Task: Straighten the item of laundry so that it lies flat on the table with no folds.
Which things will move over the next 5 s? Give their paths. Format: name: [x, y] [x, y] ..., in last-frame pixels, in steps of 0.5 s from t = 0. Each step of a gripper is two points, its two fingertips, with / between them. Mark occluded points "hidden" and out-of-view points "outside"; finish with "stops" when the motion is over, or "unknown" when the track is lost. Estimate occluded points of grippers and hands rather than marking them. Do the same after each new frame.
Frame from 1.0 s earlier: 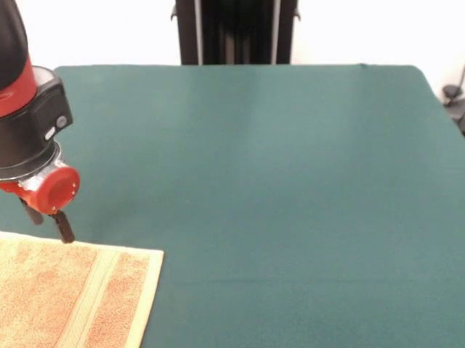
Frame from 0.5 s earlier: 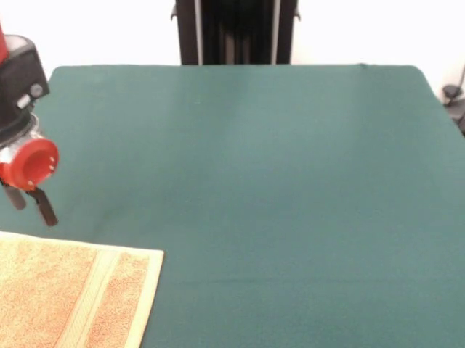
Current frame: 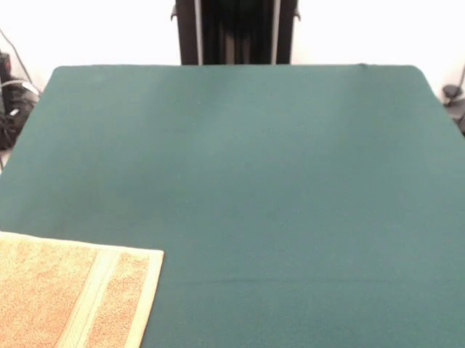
orange towel: [74, 294] [74, 294] [74, 294] [74, 294] [74, 294] [74, 297] [68, 312] stops
gripper: outside outside [35, 297]/[8, 279] [70, 299]/[43, 282] [100, 287]/[74, 273] [98, 295]/[72, 282] [83, 334]/[56, 318] [84, 334]/[58, 317] [101, 318]/[79, 299] [93, 263]/[74, 245] [14, 214]/outside

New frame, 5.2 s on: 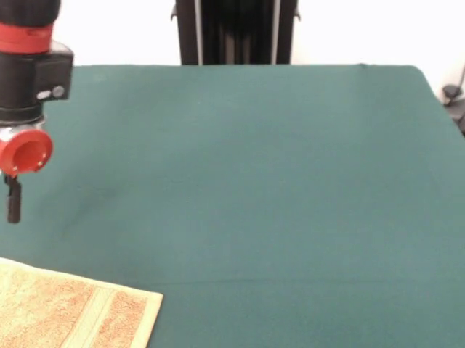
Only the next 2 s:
gripper: [5, 218]/outside outside outside outside [55, 294]/[34, 274]

